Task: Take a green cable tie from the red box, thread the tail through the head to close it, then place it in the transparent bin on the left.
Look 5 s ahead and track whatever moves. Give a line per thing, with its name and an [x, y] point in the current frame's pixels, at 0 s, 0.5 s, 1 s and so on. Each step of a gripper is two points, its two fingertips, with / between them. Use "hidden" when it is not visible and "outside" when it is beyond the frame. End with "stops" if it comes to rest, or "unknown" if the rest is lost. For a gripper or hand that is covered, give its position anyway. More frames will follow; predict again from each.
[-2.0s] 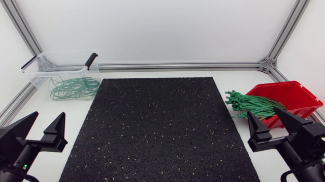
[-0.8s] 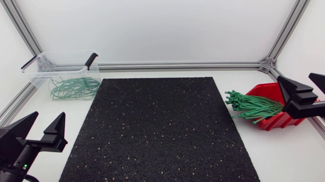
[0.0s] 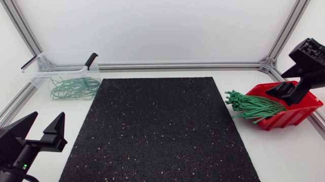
green cable tie: [272, 113] [272, 113] [272, 113] [272, 113] [272, 113] [272, 113] [272, 115] [271, 114] [276, 109] [281, 100] [261, 104]
robot's left gripper: [38, 113]/[67, 113] [38, 113]/[67, 113] [38, 113]/[67, 113] [38, 113]/[67, 113] [38, 113]/[67, 113] [38, 113]/[67, 113] [38, 113]/[67, 113] [38, 113]/[67, 113] [38, 113]/[67, 113] [46, 115]/[73, 117] [48, 100]/[69, 99]
robot's right gripper: [264, 94]/[281, 76] [272, 122]/[276, 100] [267, 134]/[267, 115] [259, 129]/[259, 120] [259, 124]/[259, 119] [259, 121]/[260, 117] [258, 123]/[258, 120] [258, 122]/[258, 122] [262, 114]/[262, 114] [266, 89]/[266, 89] [248, 76]/[248, 76]

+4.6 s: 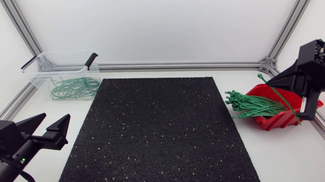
green cable tie: [281, 98] [256, 106] [230, 114] [207, 131] [192, 144] [185, 145] [179, 134] [172, 134] [170, 135] stops
robot's left gripper: [46, 114]/[72, 115] [50, 99]/[70, 97] [75, 98]/[85, 92] [98, 96]/[100, 100] [117, 99]/[113, 110] [143, 85]/[140, 94] [160, 85]/[163, 85] [165, 90]/[170, 91] [168, 93]/[171, 93] [169, 93]/[171, 93] [167, 92]/[169, 92]
robot's right gripper: [264, 86]/[264, 86] [244, 74]/[244, 74] [212, 80]/[212, 80] [189, 98]/[189, 98] [174, 108]/[174, 108] [177, 110]/[177, 110] [175, 99]/[175, 99] [169, 97]/[169, 97] [165, 97]/[165, 97] [163, 99]/[163, 99] [163, 100]/[163, 100]

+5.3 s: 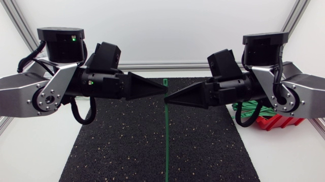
green cable tie: [167, 136] [167, 136] [167, 136] [162, 134] [156, 132] [147, 125] [136, 115] [133, 112] [134, 113] [134, 114] [133, 117]
robot's left gripper: [167, 92]/[169, 92] [168, 91]/[168, 91] [168, 90]/[168, 90] [169, 90]/[169, 90] [168, 90]/[168, 90] [147, 75]/[147, 75] [136, 68]/[136, 68] [137, 66]/[137, 66] [137, 61]/[137, 61] [138, 65]/[138, 65] [134, 66]/[134, 66]
robot's right gripper: [163, 100]/[163, 100] [163, 100]/[163, 100] [163, 101]/[163, 101] [161, 101]/[161, 101] [163, 100]/[163, 99] [182, 119]/[186, 105] [196, 128]/[201, 106] [199, 128]/[200, 103] [186, 113]/[185, 86] [167, 116]/[158, 101] [151, 134]/[139, 124]

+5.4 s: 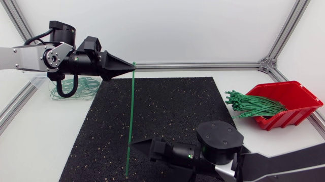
green cable tie: [132, 119] [132, 120] [133, 121] [133, 121] [134, 121] [135, 121] [136, 119] [136, 123] [134, 145] [138, 133] [147, 111]
robot's left gripper: [136, 70]/[136, 69] [137, 71]/[137, 71] [138, 72]/[138, 72] [138, 72]/[138, 72] [140, 73]/[140, 73] [141, 73]/[141, 73] [137, 72]/[137, 72] [136, 80]/[136, 80] [137, 93]/[137, 93] [141, 92]/[141, 92] [148, 78]/[148, 78]
robot's right gripper: [143, 150]/[128, 144] [134, 153]/[123, 147] [128, 154]/[123, 151] [128, 156]/[125, 155] [129, 158]/[127, 156] [128, 157]/[128, 157] [123, 151]/[123, 151] [131, 158]/[131, 158] outside [137, 139]/[137, 139] [139, 104]/[139, 104]

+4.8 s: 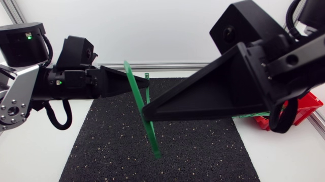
green cable tie: [146, 114] [148, 107] [155, 108] [162, 109] [165, 111] [167, 111] [169, 116] [172, 119] stops
robot's left gripper: [150, 84]/[150, 84] [148, 67]/[148, 67] [149, 82]/[149, 82] [150, 81]/[150, 81] [152, 80]/[152, 80] [155, 80]/[155, 80] [159, 79]/[159, 79] [163, 84]/[163, 84] stops
robot's right gripper: [139, 115]/[139, 115] [133, 95]/[133, 95] [136, 76]/[136, 76] [153, 75]/[153, 75] [157, 90]/[157, 90] [159, 95]/[159, 95] [157, 102]/[157, 102] [160, 101]/[160, 101] stops

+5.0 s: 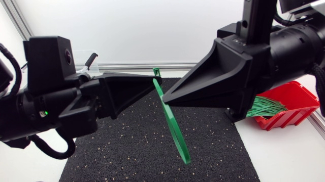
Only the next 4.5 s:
green cable tie: [172, 118] [172, 119] [171, 117] [170, 118] [169, 118] [169, 119] [170, 118] [169, 118] [166, 119] [165, 115]
robot's left gripper: [162, 81]/[162, 82] [162, 84]/[162, 84] [161, 83]/[161, 83] [158, 86]/[158, 86] [159, 87]/[159, 87] [161, 86]/[161, 86] [161, 87]/[161, 87] [164, 93]/[164, 93] [164, 100]/[164, 100] [157, 96]/[157, 96]
robot's right gripper: [160, 102]/[160, 102] [159, 101]/[159, 101] [159, 97]/[159, 97] [158, 97]/[158, 97] [157, 97]/[157, 97] [156, 97]/[156, 97] [156, 89]/[156, 89] [155, 88]/[155, 88] [149, 88]/[152, 93] [150, 78]/[157, 95]

